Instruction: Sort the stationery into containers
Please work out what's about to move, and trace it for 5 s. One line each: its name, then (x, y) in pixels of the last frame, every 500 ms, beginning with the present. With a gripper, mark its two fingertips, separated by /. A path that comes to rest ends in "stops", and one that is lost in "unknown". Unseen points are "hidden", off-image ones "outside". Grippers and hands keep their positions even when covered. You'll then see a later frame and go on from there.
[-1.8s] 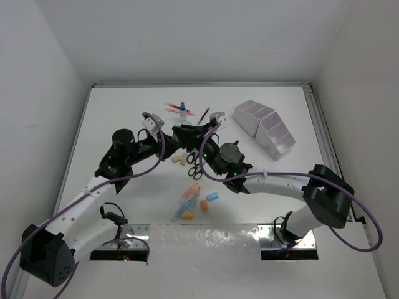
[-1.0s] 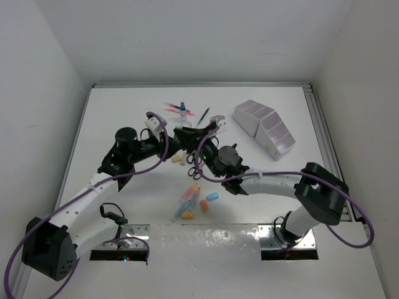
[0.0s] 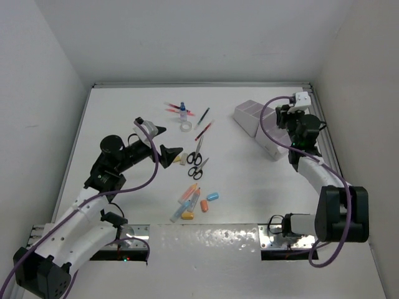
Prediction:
green highlighter: (279, 117) (277, 110) (277, 107) (277, 107) (279, 112) (278, 122) hidden hidden (281, 131) stops
robot's left gripper: (167, 129)/(183, 149) (165, 132)/(182, 150) (166, 132)/(183, 150) (166, 131)/(183, 148) (166, 131)/(183, 148) (165, 131)/(182, 148) (167, 133)/(181, 147) (180, 170)/(187, 180) (182, 181)/(190, 193) (186, 184)/(191, 191) (186, 184)/(192, 191)
robot's right gripper: (277, 108)/(282, 107) (275, 102)/(279, 100) (272, 97)/(276, 95) (276, 99)/(280, 97) (278, 104)/(282, 102) (275, 114)/(279, 113) (273, 110)/(288, 107) (243, 124)/(256, 123) (237, 159)/(250, 158) (248, 160)/(262, 160) (247, 162)/(262, 161)

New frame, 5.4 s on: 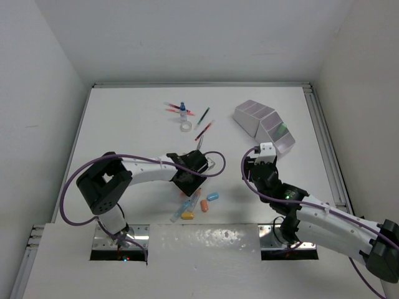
orange highlighter: (188, 191) (187, 191) hidden hidden hidden (137, 138) (136, 137) (136, 136) (144, 140) (172, 141) (195, 122)
orange highlighter cap: (204, 206) (204, 206) (204, 206) (204, 206) hidden hidden hidden hidden hidden (206, 112) (205, 77)
robot's left gripper: (183, 188)/(189, 194) (185, 189)/(188, 192) (168, 152)/(173, 155) (128, 139)/(134, 140) (129, 140)/(135, 141) (132, 139)/(138, 140) (132, 139)/(138, 140) (131, 138)/(137, 139) (141, 141)/(147, 143) (177, 138)/(181, 142) (197, 116)/(199, 120)
robot's right gripper: (245, 163)/(260, 162) (245, 163)/(259, 161) (205, 175)/(217, 170) (197, 197)/(204, 194) (201, 206)/(209, 203) (205, 206)/(213, 203) (204, 206)/(212, 202) (202, 203)/(205, 201) (204, 189)/(207, 187) (199, 106)/(201, 103) (207, 73)/(207, 70)

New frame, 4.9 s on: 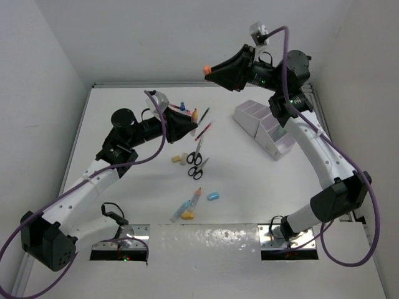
orange highlighter: (194, 122) (198, 120) (200, 127) (200, 126) (197, 126) (194, 128) (193, 131) (192, 132) (187, 128) stops
orange highlighter cap: (207, 72) (198, 93) (198, 104) (197, 108) (195, 111) (192, 114) (186, 121) (181, 124) (176, 122) (175, 123) (177, 125)
robot's left gripper: (194, 119)/(197, 124) (199, 117)/(201, 121) (201, 123)/(203, 128) (200, 122)/(202, 127) (196, 120)/(198, 125) (194, 124)/(195, 129) (192, 128)/(192, 132) (192, 129)/(192, 134) (186, 127)/(187, 132) (184, 123)/(186, 129) (186, 128)/(187, 134)
robot's right gripper: (206, 74)/(207, 71) (199, 95)/(199, 92) (198, 106)/(198, 103) (197, 111)/(197, 107) (194, 113)/(194, 109) (190, 119)/(190, 115) (184, 126)/(185, 123) (184, 128)/(184, 124) (187, 133)/(188, 123) (192, 151)/(194, 142) (193, 144)/(195, 130)

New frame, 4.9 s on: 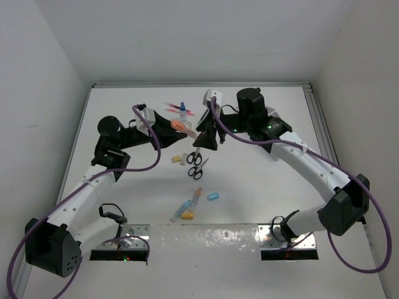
orange highlighter: (186, 130) (187, 131) (187, 131) (186, 128) (185, 120) (186, 121) (184, 120) (182, 120) stops
orange highlighter cap: (177, 125) (178, 126) (179, 125) (180, 120) (182, 110) (185, 111) (185, 111) (185, 112) (184, 113) stops
robot's left gripper: (185, 128)/(187, 134) (187, 131)/(188, 137) (188, 130)/(189, 136) (187, 126)/(189, 132) (188, 120)/(190, 128) (190, 120)/(192, 127) (187, 119)/(190, 125) (182, 119)/(186, 124) (182, 118)/(186, 124) (182, 117)/(186, 122) (181, 120)/(185, 125)
robot's right gripper: (193, 143)/(196, 130) (189, 143)/(191, 131) (189, 142)/(189, 135) (185, 139)/(186, 134) (181, 134)/(182, 129) (181, 134)/(182, 129) (191, 141)/(198, 121) (183, 117)/(194, 106) (182, 108)/(191, 103) (181, 109)/(184, 108) (178, 114)/(181, 113)

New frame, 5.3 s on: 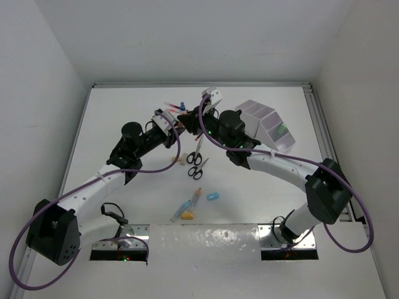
orange highlighter: (180, 125) (184, 135) (202, 147) (219, 158) (219, 158) (219, 158) (219, 158) (220, 157) (224, 148) (228, 135) (232, 123)
orange highlighter cap: (183, 118) (187, 128) hidden hidden hidden hidden hidden hidden hidden hidden (249, 111)
robot's left gripper: (182, 123)/(186, 127) (185, 133)/(188, 138) (192, 135)/(197, 151) (188, 133)/(195, 149) (213, 140)/(218, 158) (213, 151)/(218, 169) (217, 151)/(221, 165) (219, 157)/(220, 161) (215, 136)/(216, 141) (226, 124)/(229, 129) (229, 122)/(231, 128)
robot's right gripper: (179, 117)/(182, 115) (184, 123)/(187, 122) (204, 126)/(207, 125) (229, 120)/(233, 120) (248, 142)/(251, 143) (251, 143)/(254, 143) (253, 144)/(256, 144) (253, 146)/(256, 146) (255, 129)/(259, 130) (243, 114)/(246, 114) (243, 109)/(247, 109)

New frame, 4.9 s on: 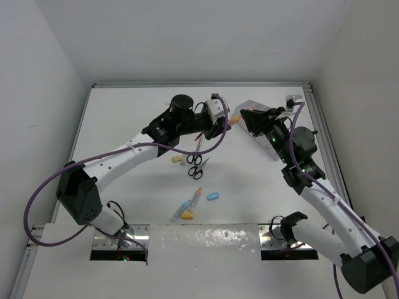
orange highlighter: (231, 123) (234, 124) (234, 123) (234, 121) (234, 121) (233, 121) (232, 121) (228, 121) (223, 125) (220, 129) (218, 131)
orange highlighter cap: (248, 111) (252, 112) (252, 113) (252, 113) (254, 110) (250, 109) (244, 112) (237, 114) (232, 119) (228, 123) (226, 125)
robot's left gripper: (229, 122)/(231, 127) (231, 123)/(233, 129) (231, 122)/(234, 128) (231, 118)/(233, 124) (230, 121)/(232, 127) (230, 121)/(232, 126) (229, 120)/(232, 126) (227, 118)/(229, 123) (223, 125)/(225, 131) (219, 128)/(221, 133) (217, 132)/(219, 137)
robot's right gripper: (243, 109)/(246, 109) (247, 110)/(250, 110) (245, 111)/(248, 111) (243, 114)/(246, 115) (251, 105)/(254, 106) (245, 107)/(248, 108) (239, 110)/(242, 110) (232, 111)/(235, 111) (225, 119)/(227, 119) (221, 123)/(224, 123) (218, 126)/(221, 126)

